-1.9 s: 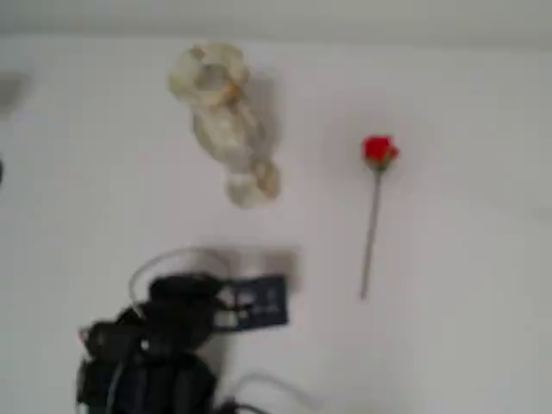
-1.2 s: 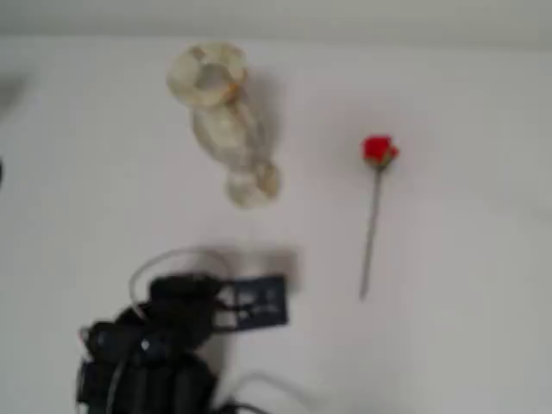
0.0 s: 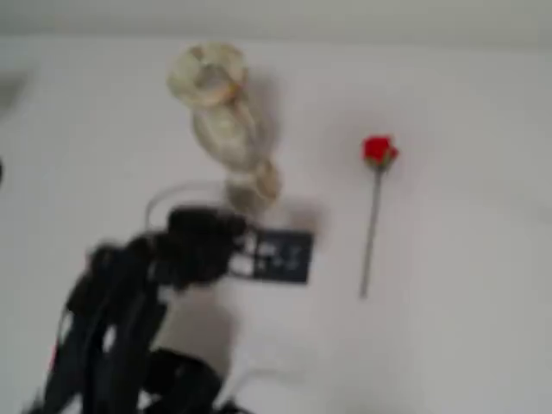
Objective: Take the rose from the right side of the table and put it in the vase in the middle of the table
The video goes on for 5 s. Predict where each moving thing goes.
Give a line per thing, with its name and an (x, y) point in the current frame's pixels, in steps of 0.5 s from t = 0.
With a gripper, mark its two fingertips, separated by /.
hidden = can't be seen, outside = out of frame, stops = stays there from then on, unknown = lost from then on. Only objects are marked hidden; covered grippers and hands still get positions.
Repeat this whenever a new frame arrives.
red rose: (374, 209) (374, 209) (374, 209) (374, 209) (374, 209) (374, 210) (374, 210) (374, 175) (358, 70) (272, 17) (189, 10)
black robot gripper: (236, 231)/(244, 229) (306, 147)/(324, 145) (330, 155)/(355, 151) (353, 164)/(385, 158) (364, 171)/(399, 164) (366, 174)/(387, 170) (365, 174)/(374, 172) (364, 155)/(371, 154) outside outside outside

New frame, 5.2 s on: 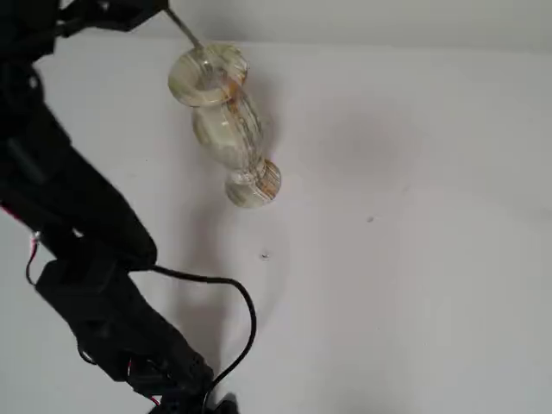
red rose: (168, 10) (177, 19) (186, 28) (194, 35) (200, 41) (206, 48) stops

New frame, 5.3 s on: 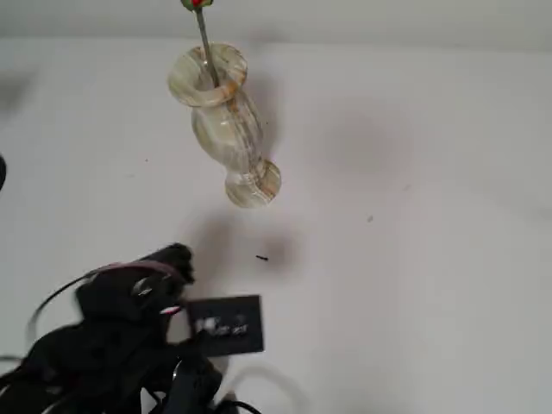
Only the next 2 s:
black robot gripper: (179, 253)/(187, 251) (219, 286)/(227, 285) stops

